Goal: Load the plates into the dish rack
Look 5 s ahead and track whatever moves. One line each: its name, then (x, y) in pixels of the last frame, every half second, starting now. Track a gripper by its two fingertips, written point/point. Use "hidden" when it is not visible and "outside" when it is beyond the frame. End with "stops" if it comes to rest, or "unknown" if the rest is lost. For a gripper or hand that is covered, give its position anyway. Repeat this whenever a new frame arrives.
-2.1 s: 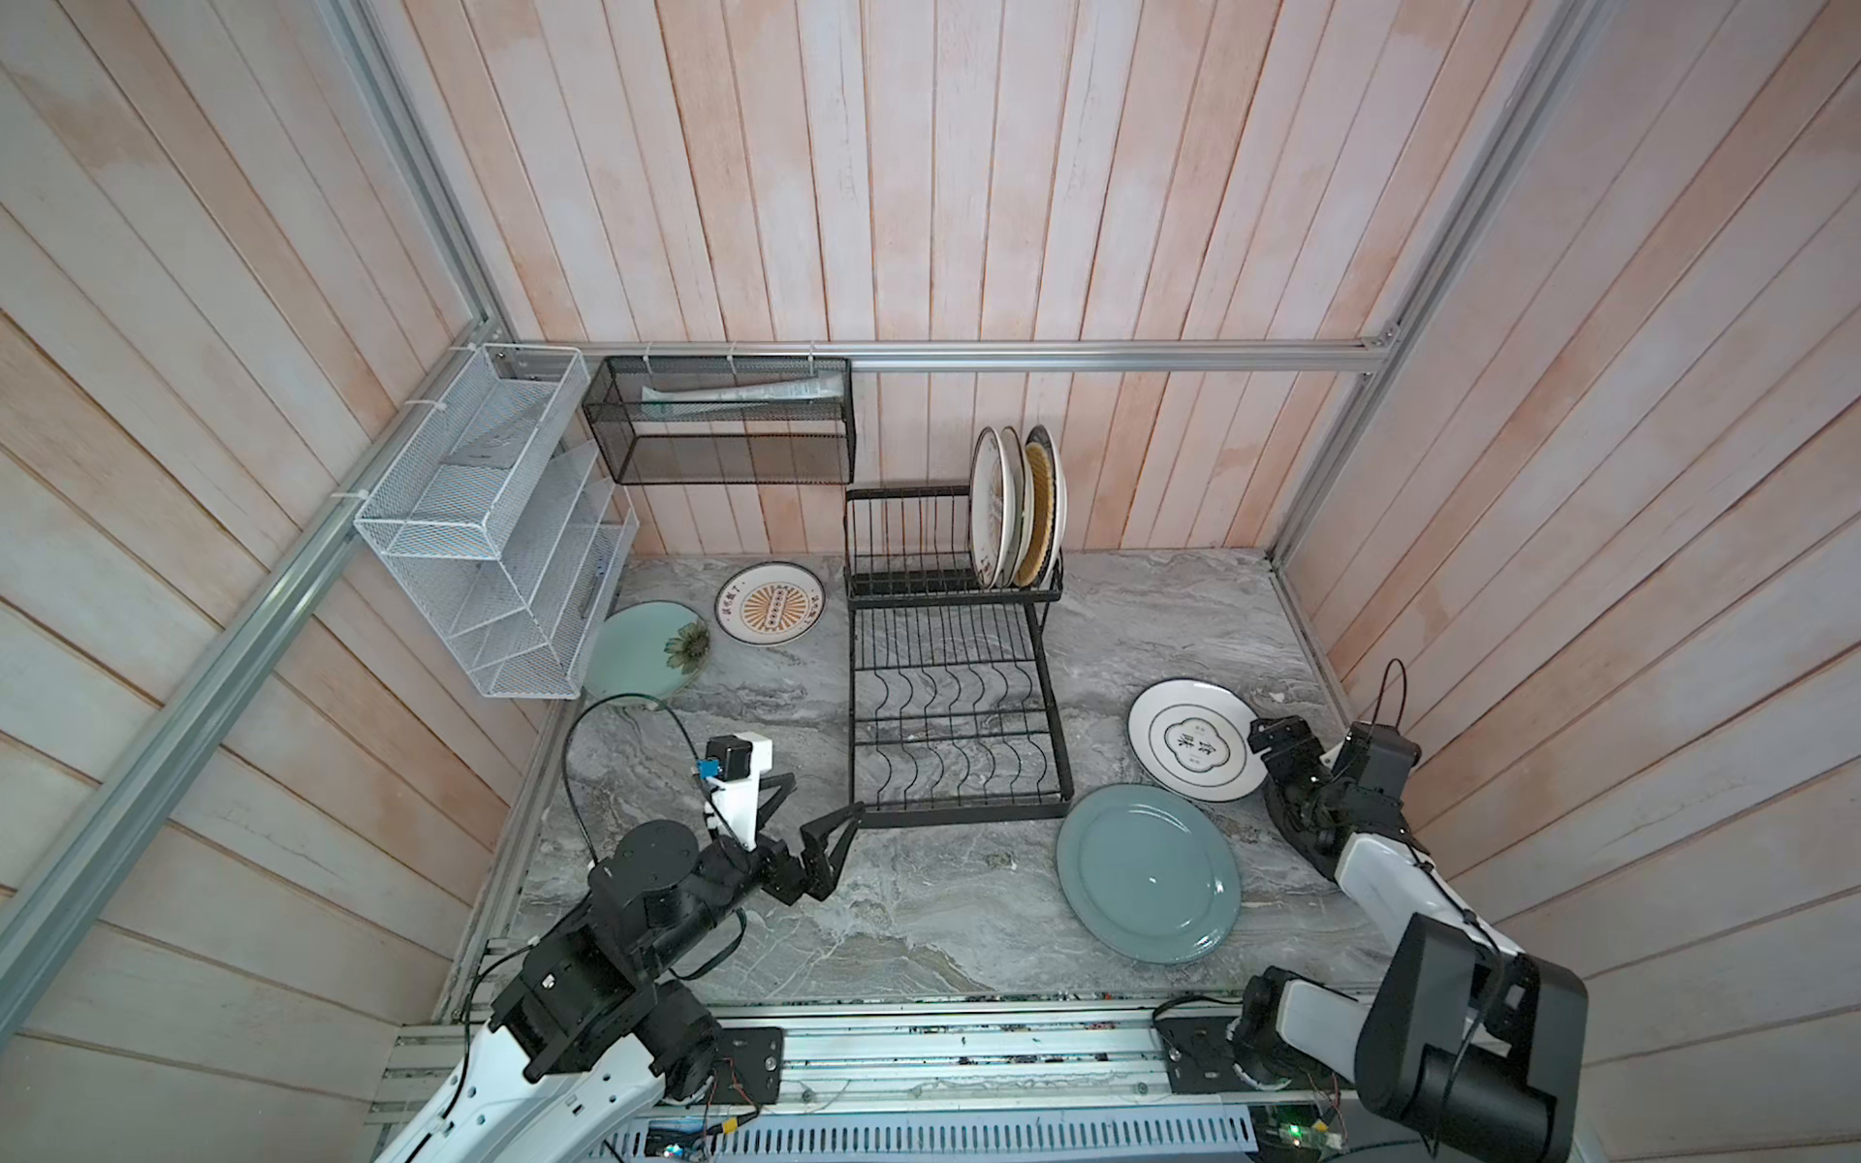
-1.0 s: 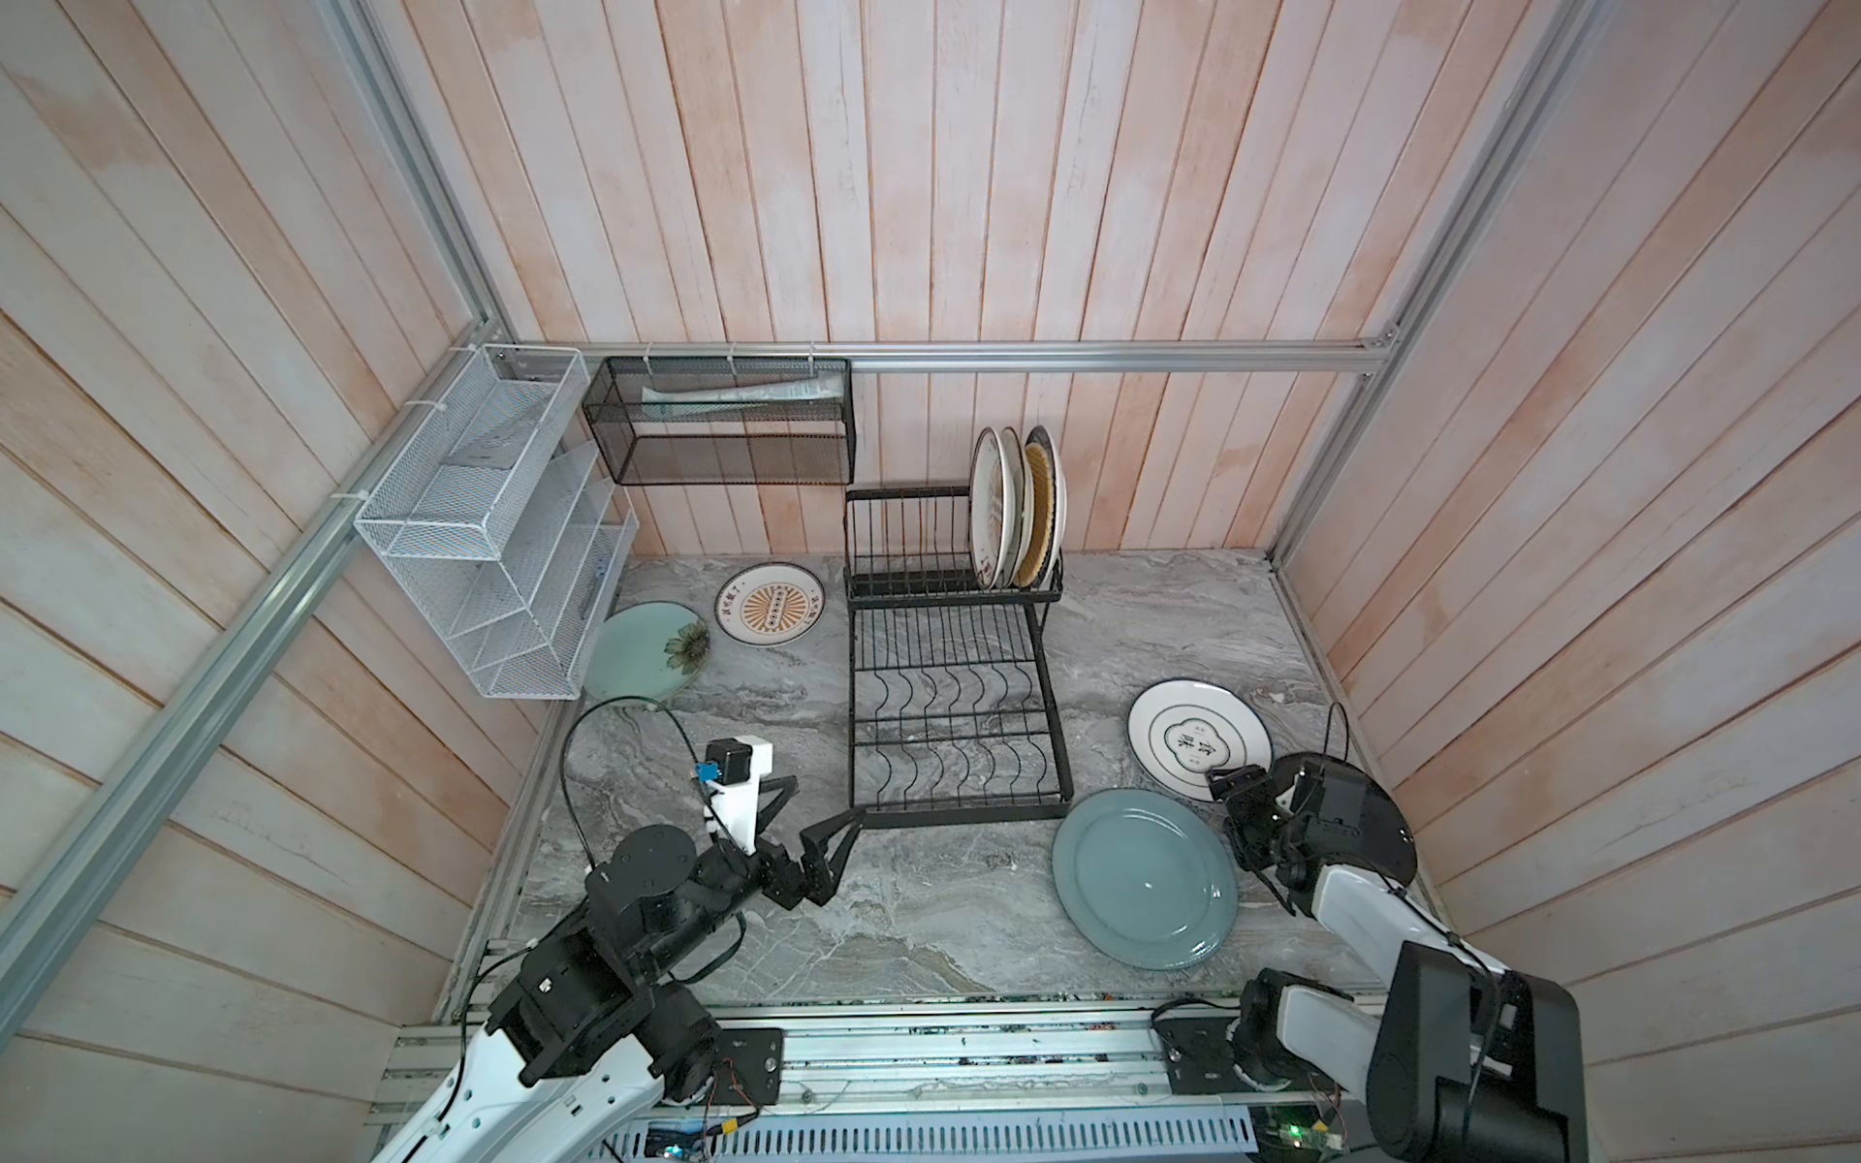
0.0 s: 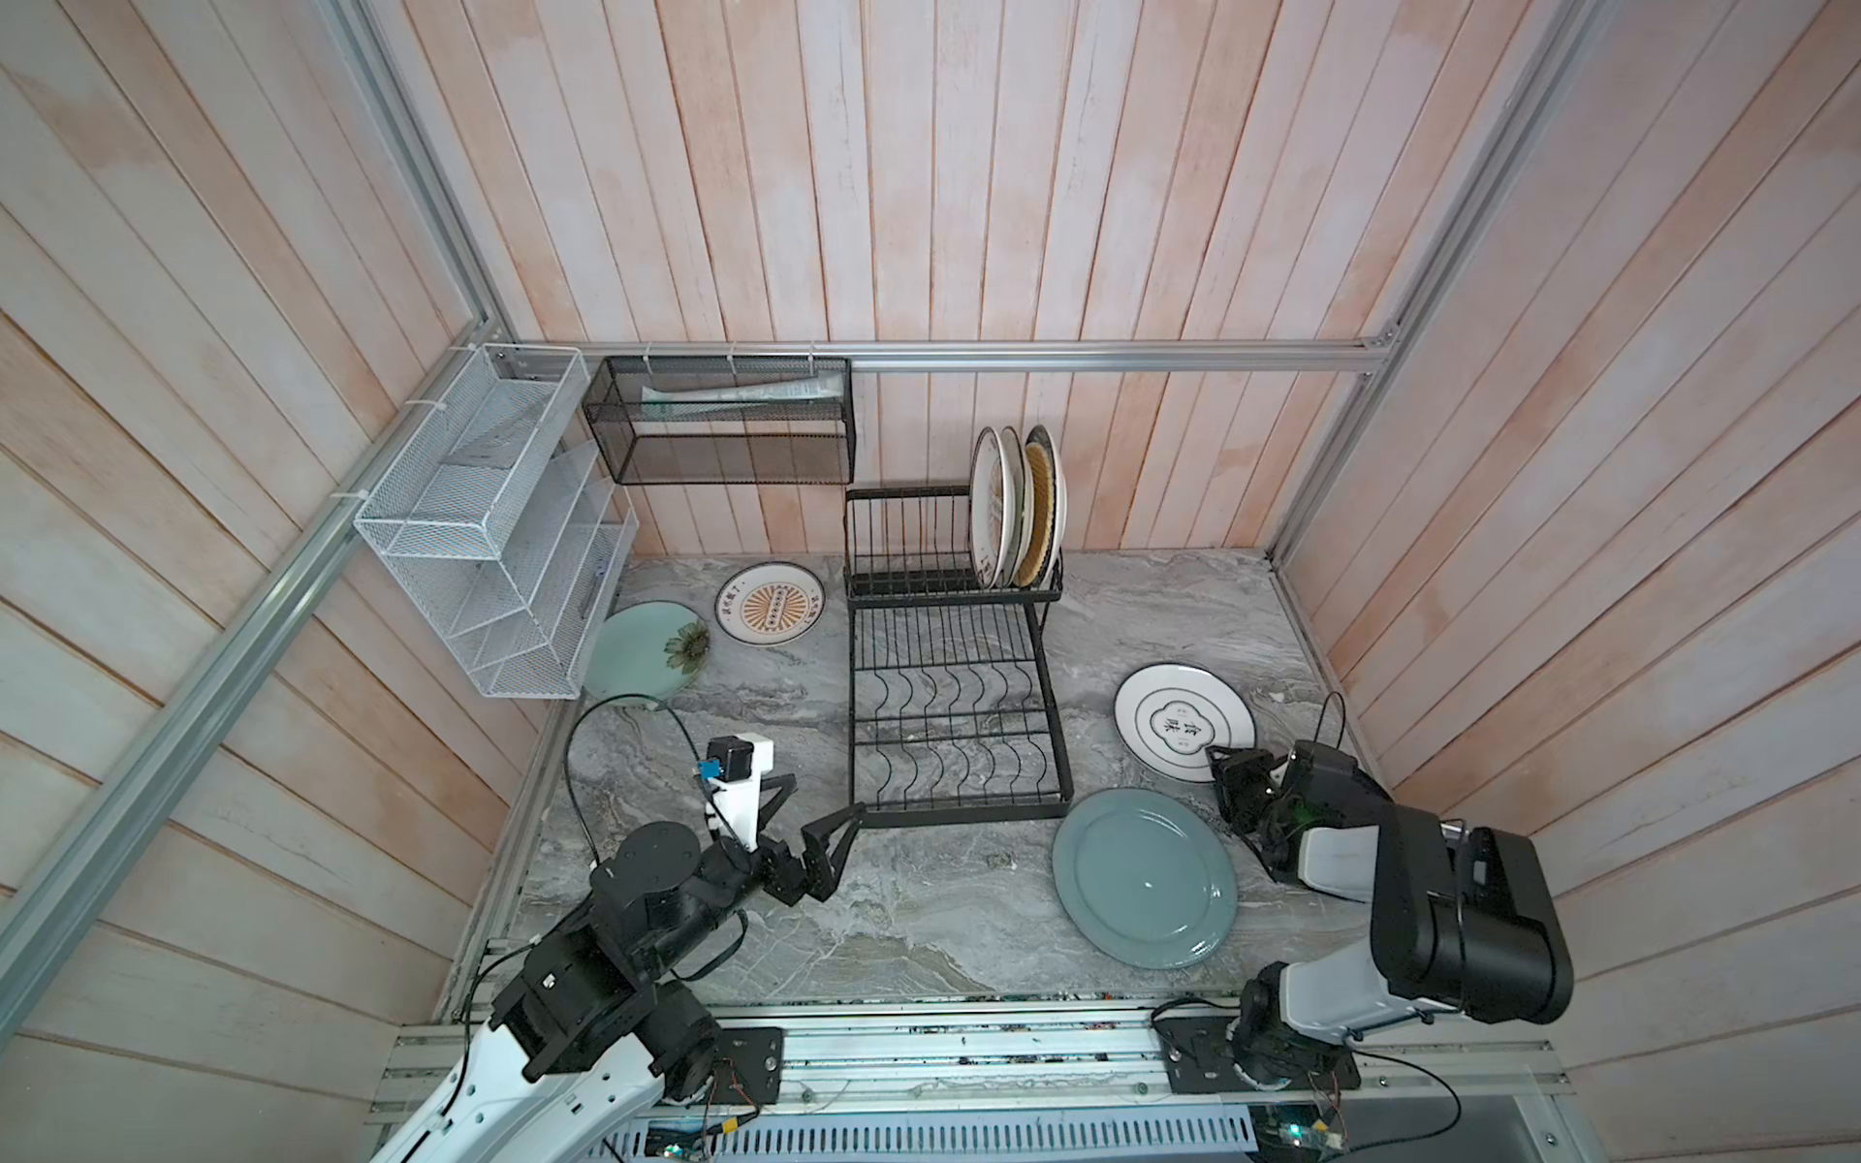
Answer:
white plate with black rim and characters: (1183, 721) (1181, 718) (1172, 724) (1184, 702) (1154, 709) (1097, 719) (1071, 723) (1059, 722) (1050, 720) (1040, 719) (1010, 739)
robot's left gripper: (797, 781)/(864, 809) (796, 780)/(863, 809) (796, 780)/(863, 809) (795, 780)/(862, 808) (795, 781)/(863, 808) (889, 785)/(953, 824) (1019, 764)/(1057, 843) (1056, 762)/(1066, 812) (1072, 767)/(1072, 771) (1053, 758)/(1054, 763) (1031, 811)/(1034, 817)
robot's right gripper: (1212, 748)/(1216, 770) (1212, 756)/(1213, 764) (1208, 764)/(1208, 765) (1222, 742)/(1222, 743) (1207, 754)/(1207, 756) (1144, 756)/(1144, 757) (1123, 756)/(1124, 757) (1122, 756)/(1123, 757) (1119, 757)/(1120, 758) (1106, 723)/(1125, 755) (1117, 655)/(1151, 677)

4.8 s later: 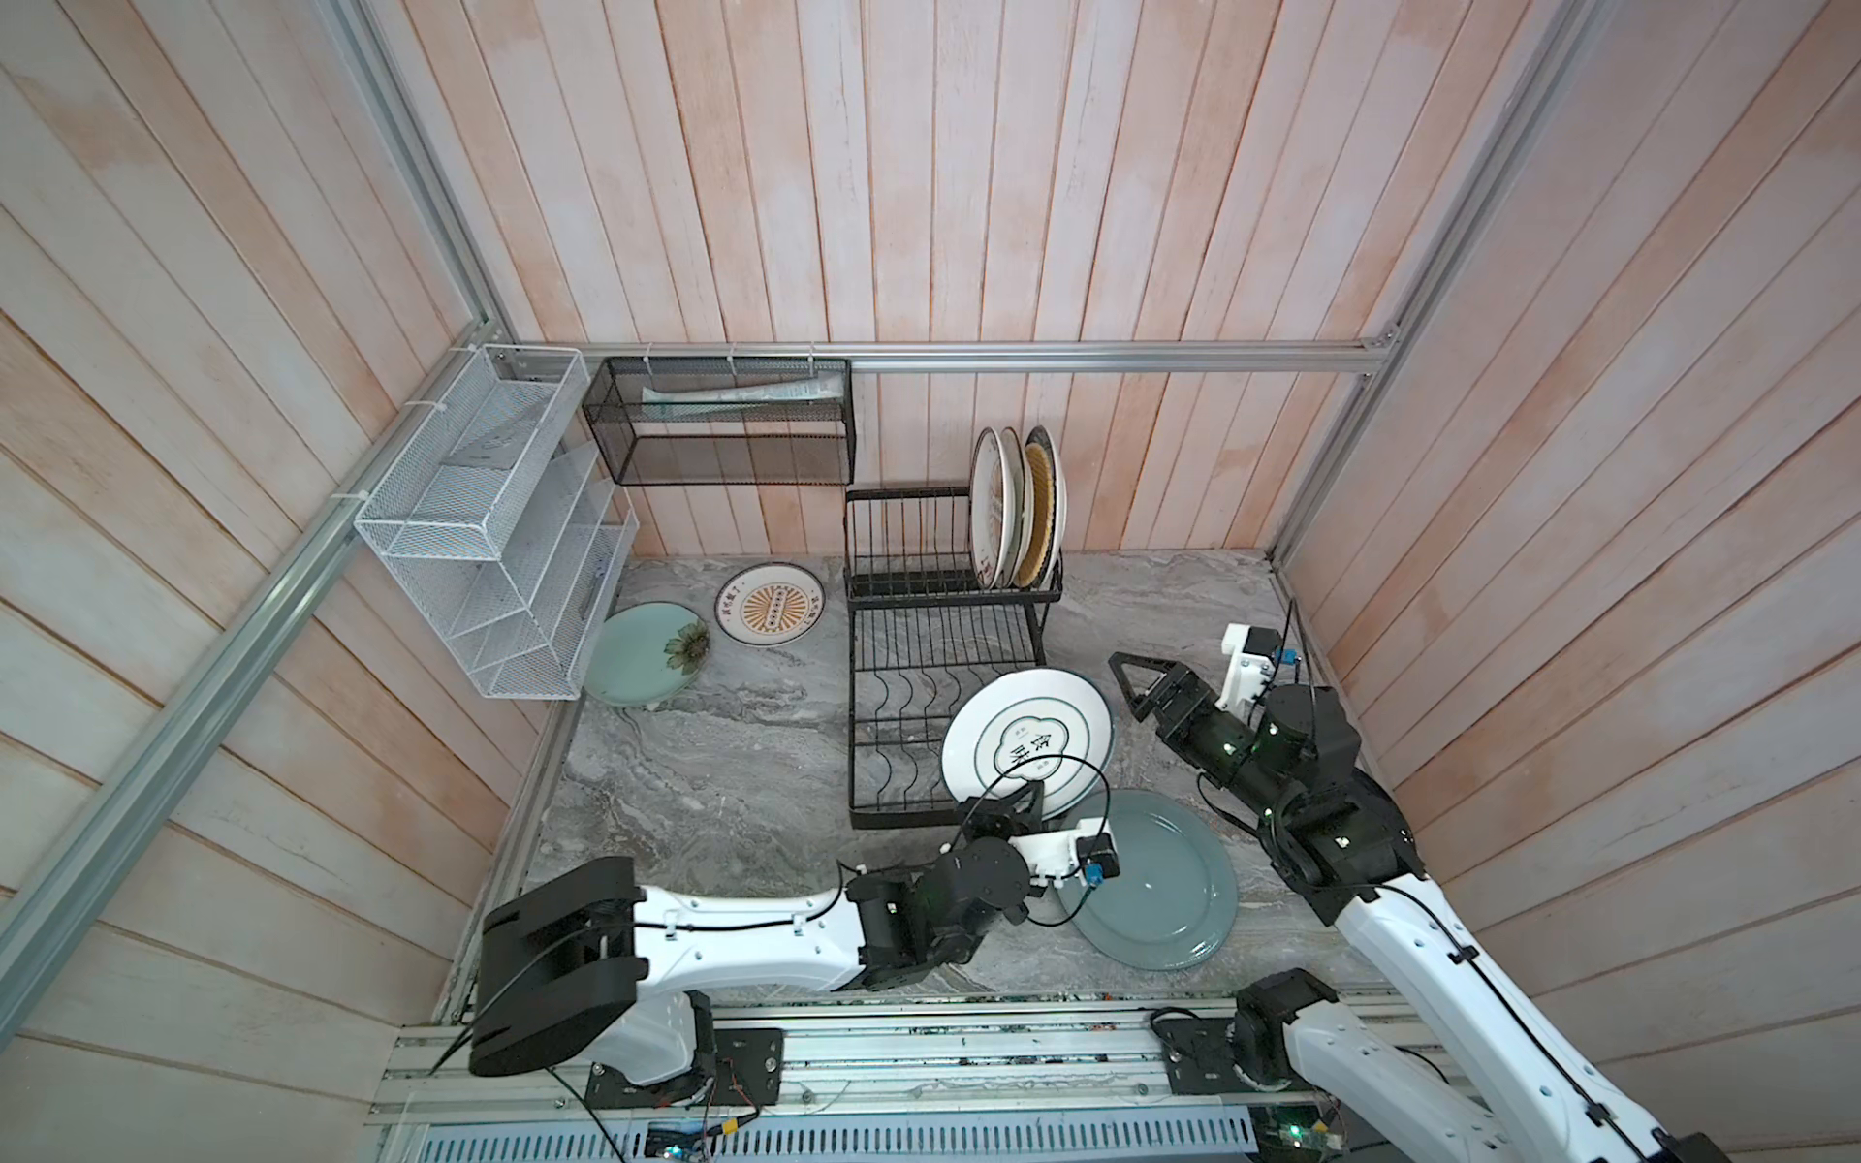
white plate with black rim and characters: (1027, 744) (977, 730) (928, 488) (954, 480) (956, 487) (957, 494) (954, 489) (951, 496) (951, 502) (971, 506) (978, 506)
robot's left gripper: (1040, 784)/(1043, 789) (977, 777)/(982, 784) (936, 527)/(944, 529) (964, 481)/(971, 482) (972, 480)/(978, 480) (971, 487)/(977, 487) (970, 476)/(976, 476) (968, 476)/(974, 475) (964, 495)/(970, 494) (981, 498)/(987, 498) (978, 499)/(992, 500)
robot's right gripper: (1117, 662)/(1147, 690) (1103, 686)/(1140, 698) (1070, 739)/(1103, 727) stops

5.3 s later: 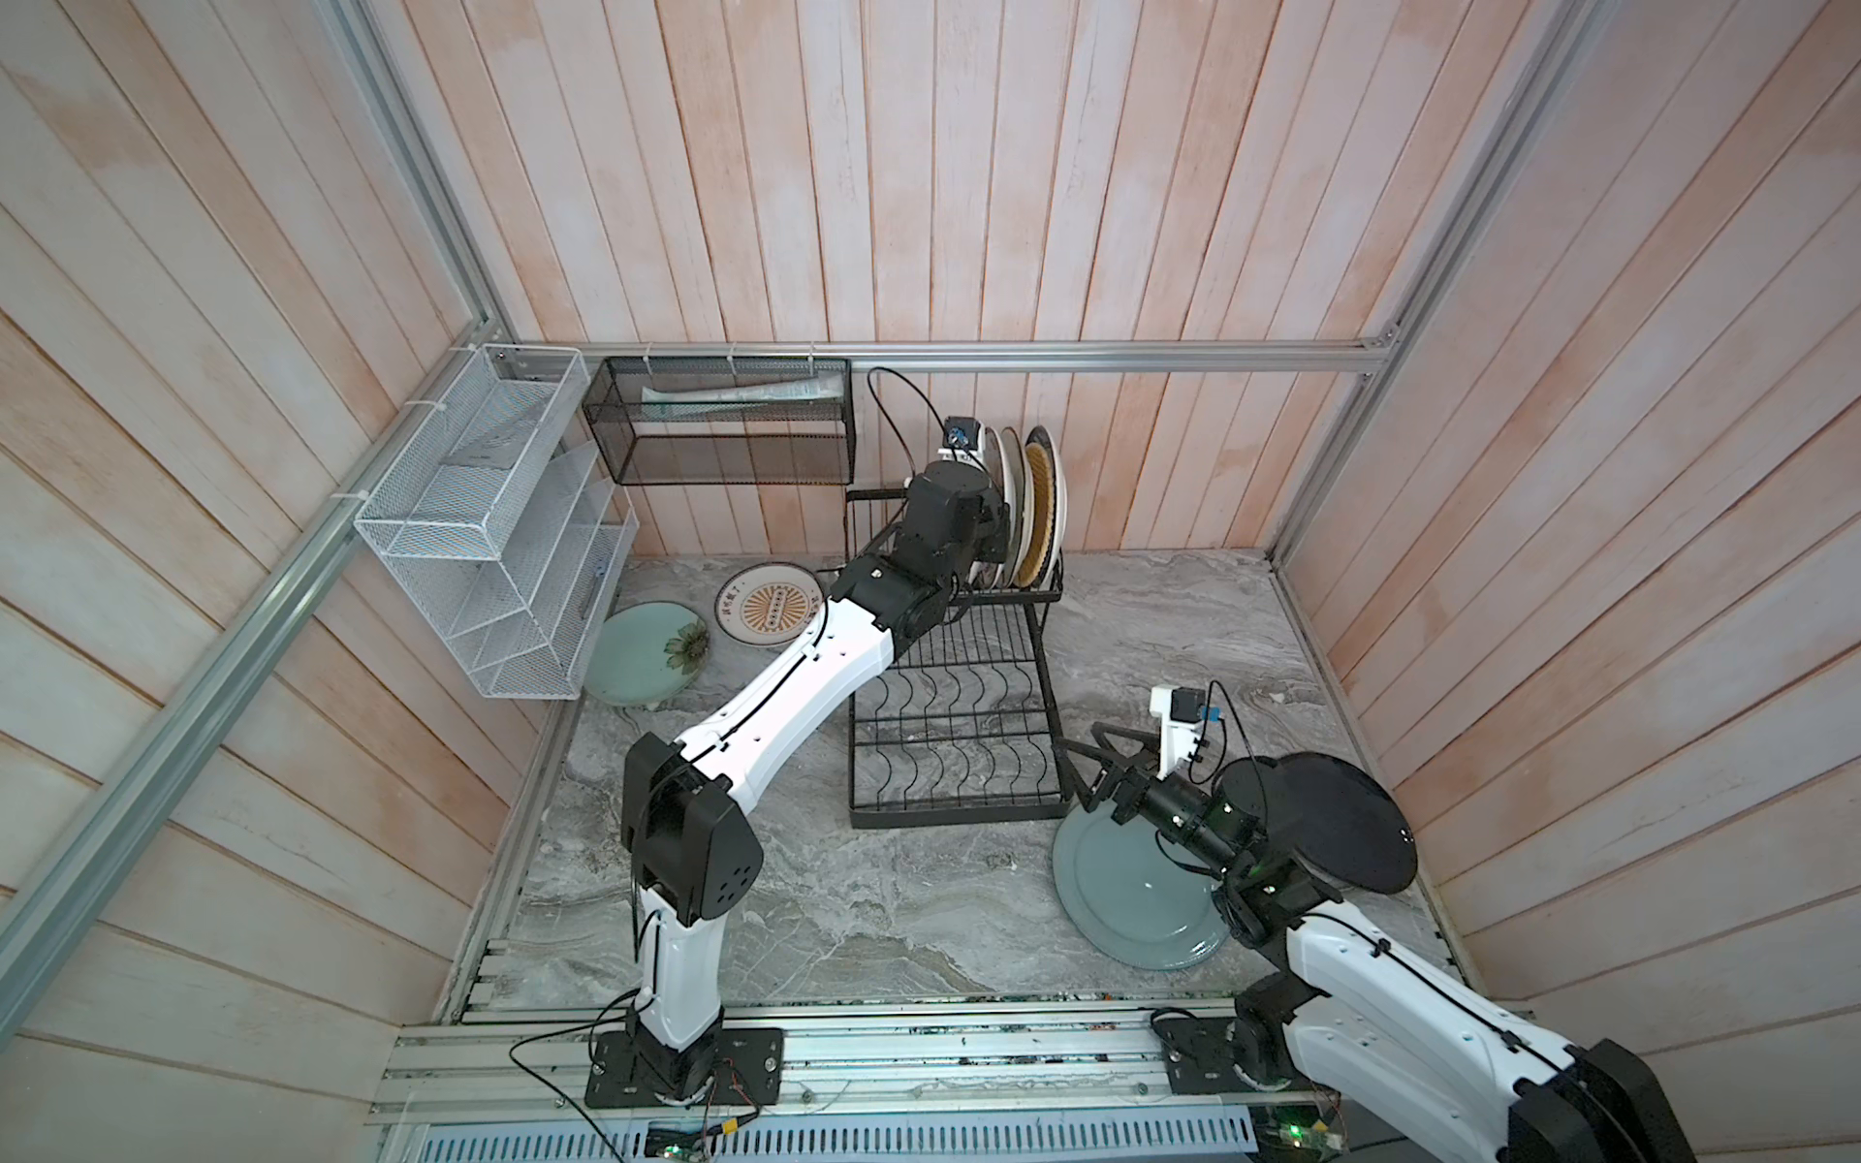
large gray-green plate: (1146, 878) (1146, 878) (1146, 878) (1146, 878) (1146, 878) (1146, 878) (1146, 878) (1145, 877) (1138, 869) (1129, 852) (1125, 834)
robot's left gripper: (971, 491)/(990, 493) (966, 481)/(988, 483) (901, 468)/(931, 469) (831, 584)/(905, 602) (808, 755)/(872, 791) (802, 768)/(866, 800) stops
robot's right gripper: (1058, 744)/(1092, 728) (1059, 744)/(1093, 728) (1060, 743)/(1095, 728) (1063, 741)/(1101, 728) (1119, 756)/(1163, 772) (1187, 835)/(1232, 894) (1197, 852)/(1235, 920) (1190, 870)/(1224, 937) (1192, 873)/(1211, 915) (1199, 854)/(1209, 884) (1194, 809)/(1211, 853)

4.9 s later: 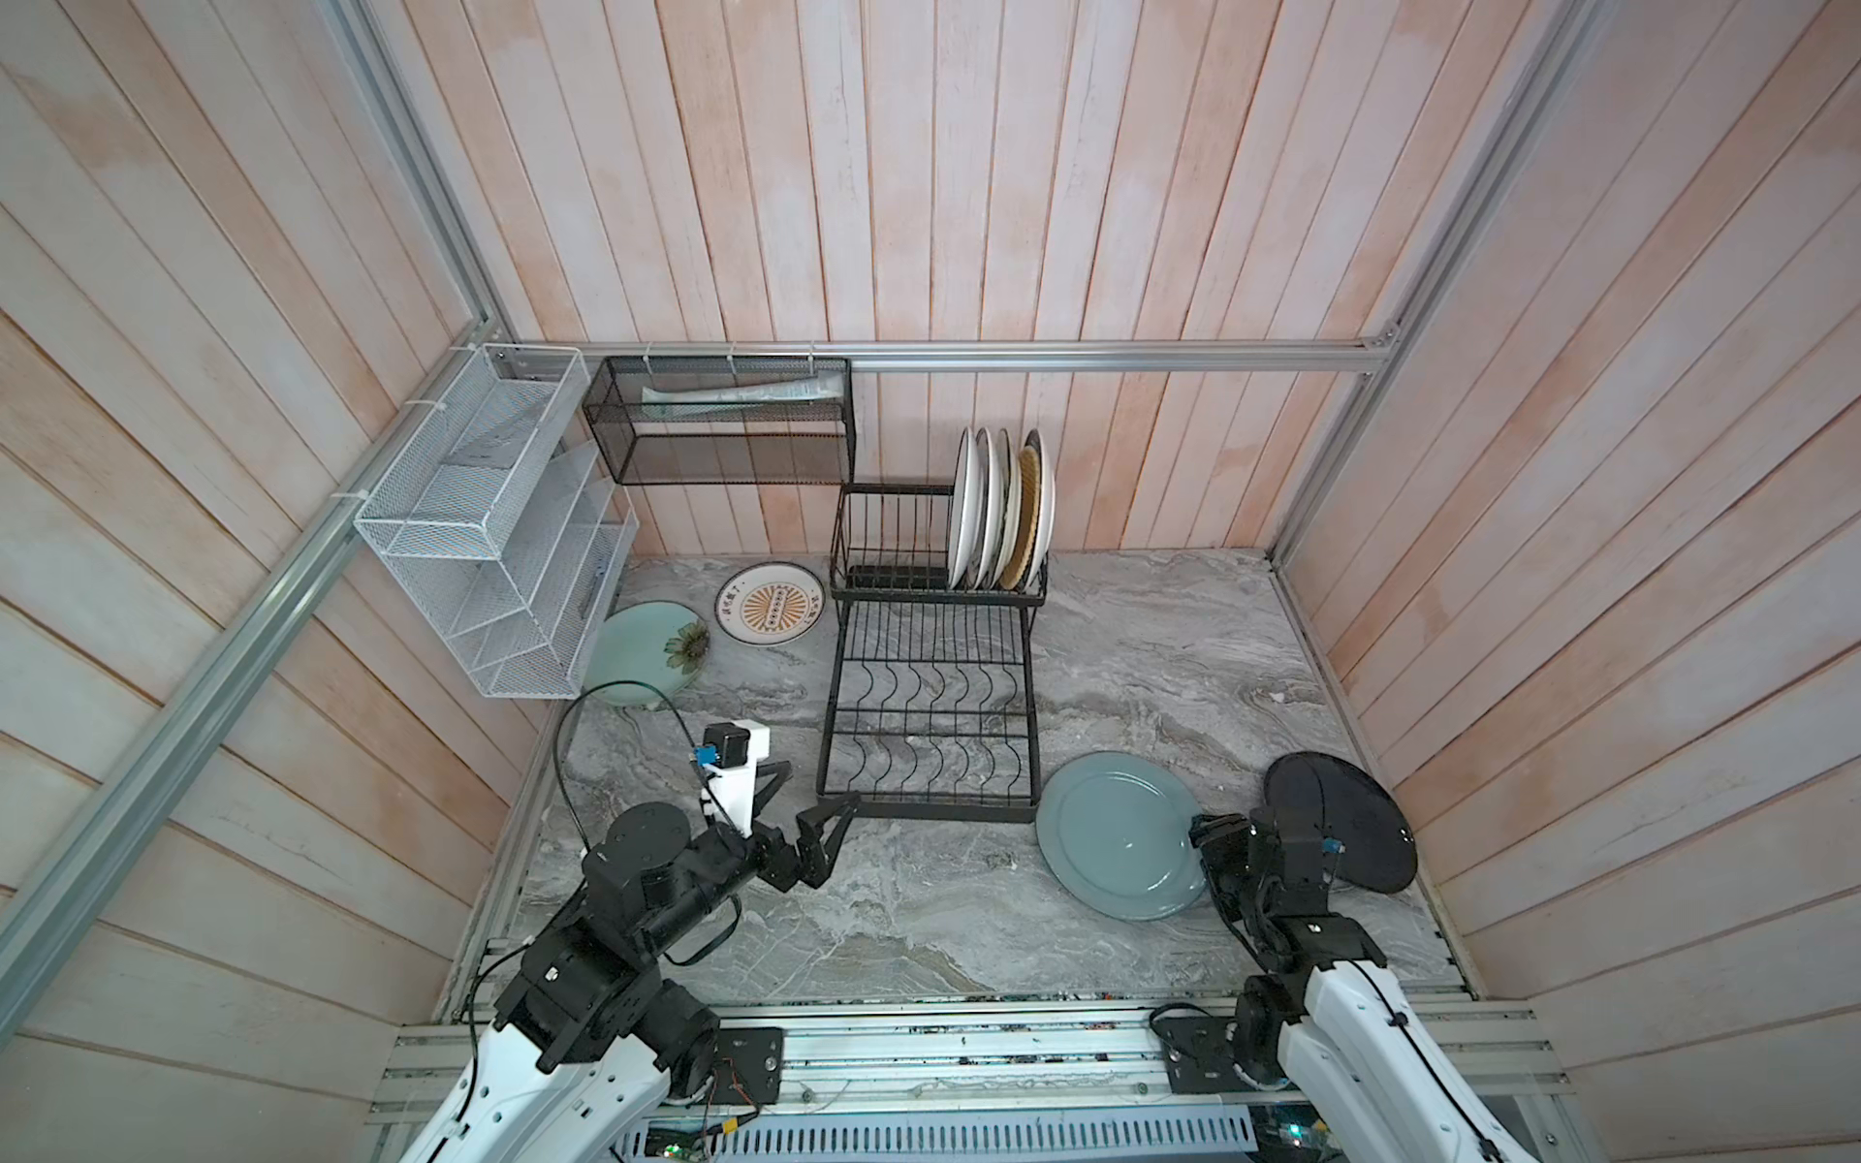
large gray-green plate: (1125, 834) (1122, 832) (1122, 808) (1122, 794) (1121, 784) (1120, 776) (1120, 776) (1149, 759) (1161, 725) (1126, 722) (1057, 743)
robot's left gripper: (793, 768)/(859, 798) (792, 768)/(858, 798) (793, 768)/(859, 799) (793, 768)/(859, 799) (794, 769)/(860, 799) (794, 769)/(860, 799) (794, 769)/(860, 798) (790, 768)/(858, 796) (788, 768)/(857, 794) (789, 768)/(857, 794) (833, 768)/(893, 791)
robot's right gripper: (1198, 817)/(1212, 855) (1181, 804)/(1202, 847) (1167, 806)/(1181, 839) (1171, 793)/(1182, 816) (1172, 791)/(1180, 807) (1172, 798)/(1176, 804) (1175, 804)/(1176, 804) (1210, 782)/(1211, 783) (1240, 744)/(1240, 745) (1207, 740)/(1207, 741) (1133, 750)/(1134, 751)

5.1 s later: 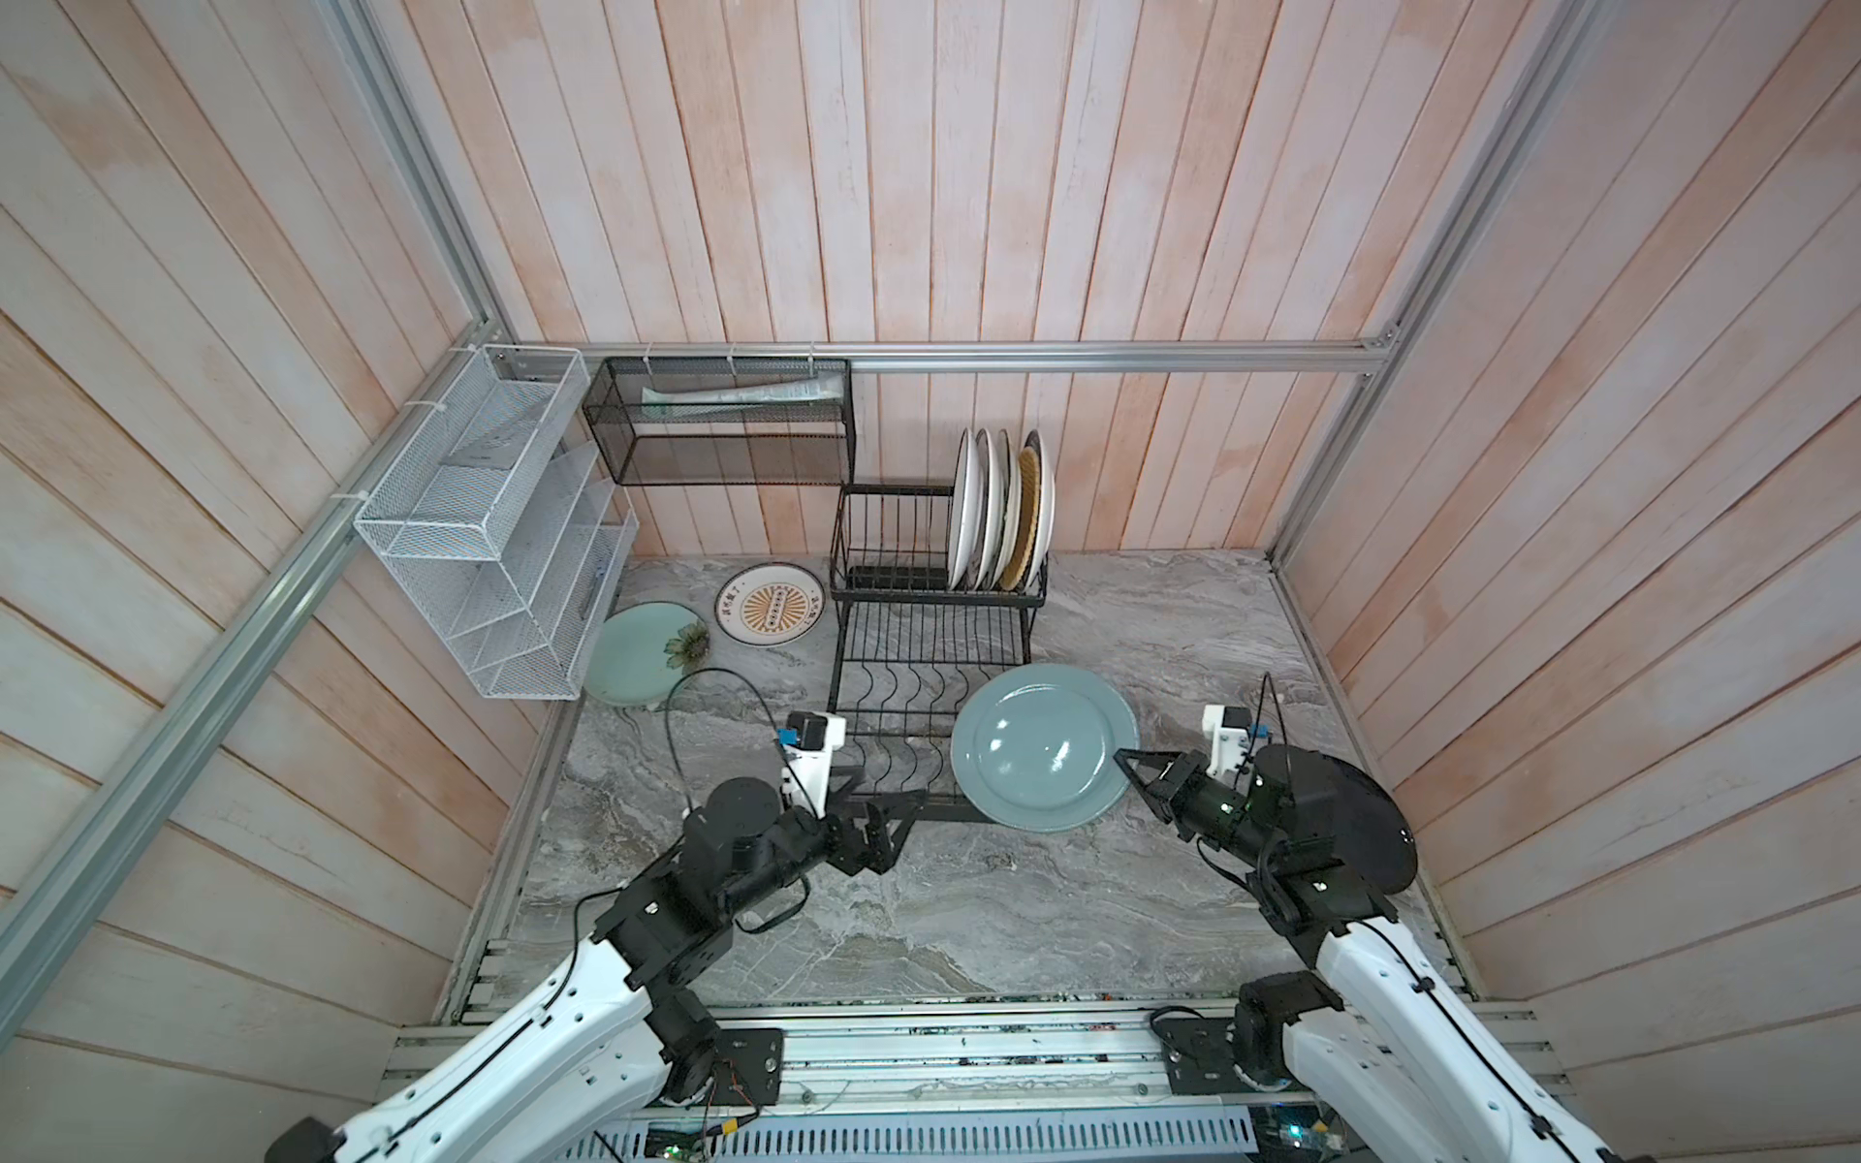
large gray-green plate: (1044, 747) (1046, 749) (1040, 754) (1035, 756) (1037, 754) (1027, 765) (1002, 797) (980, 782) (952, 642) (890, 445) (925, 454)
robot's left gripper: (865, 771)/(925, 796) (1017, 785)/(1072, 864) (1045, 778)/(1072, 847) (1059, 785)/(1076, 838) (1055, 782)/(1058, 789) (1040, 794)/(1043, 801) (1015, 835)/(1018, 843) (959, 846)/(964, 856) (955, 680)/(964, 689) (897, 486)/(907, 490) (929, 462)/(937, 463)
robot's right gripper: (1121, 753)/(1121, 754) (1118, 757)/(1118, 758) (1108, 763)/(1108, 764) (1108, 765)/(1108, 766) (1109, 762)/(1109, 763) (1098, 731)/(1107, 754) (1130, 679)/(1151, 698) (1132, 699)/(1161, 705) (1112, 729)/(1140, 731) (1090, 766)/(1117, 766) (1084, 782)/(1109, 779)

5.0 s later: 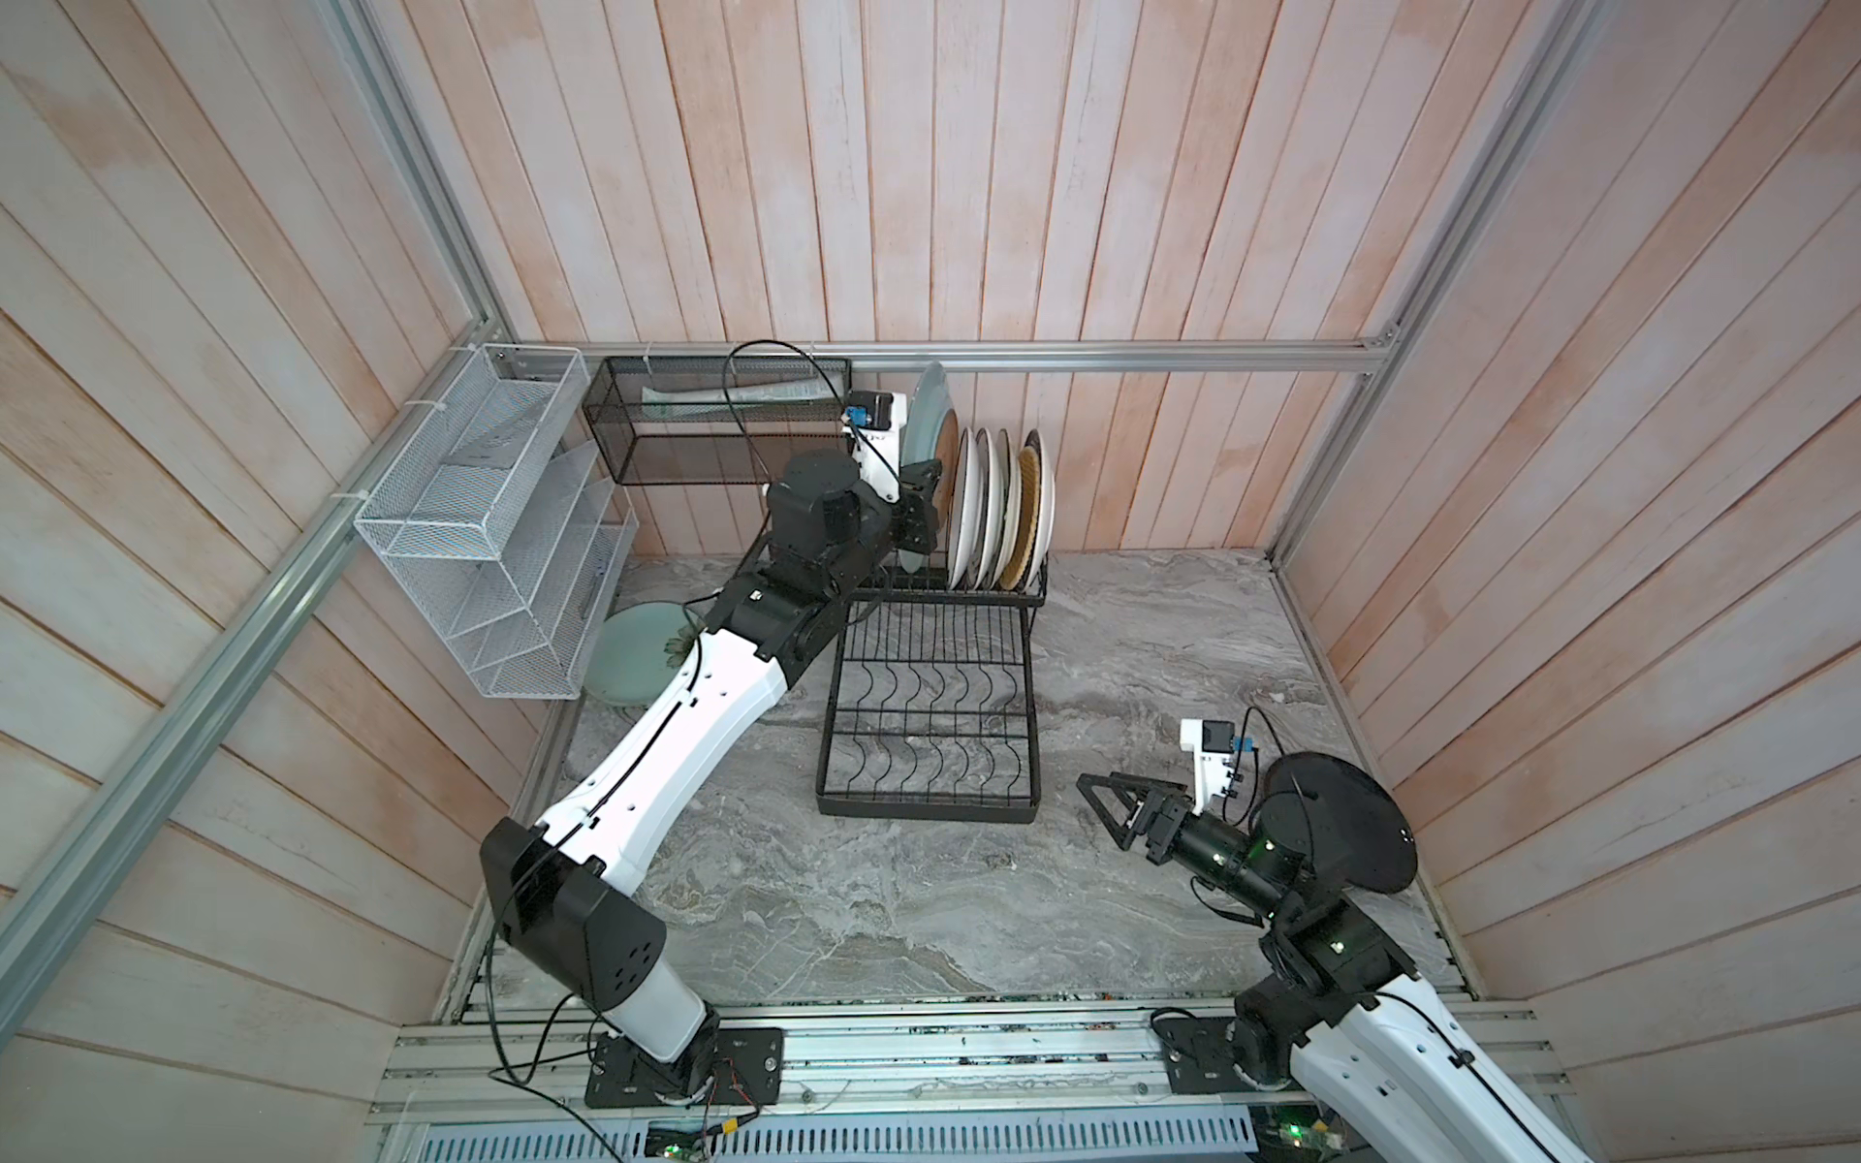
large gray-green plate: (925, 454) (932, 467) (939, 481) (946, 491) (950, 491) (954, 491) (948, 489) (907, 477) (878, 465) (909, 472) (939, 480)
robot's left gripper: (929, 462)/(937, 463) (944, 470)/(952, 471) (946, 476)/(953, 477) (953, 481)/(961, 482) (945, 476)/(961, 478) (962, 475)/(970, 476) (960, 474)/(969, 475) (908, 458)/(916, 457) (883, 447)/(891, 446) (950, 468)/(958, 468) (948, 463)/(957, 464)

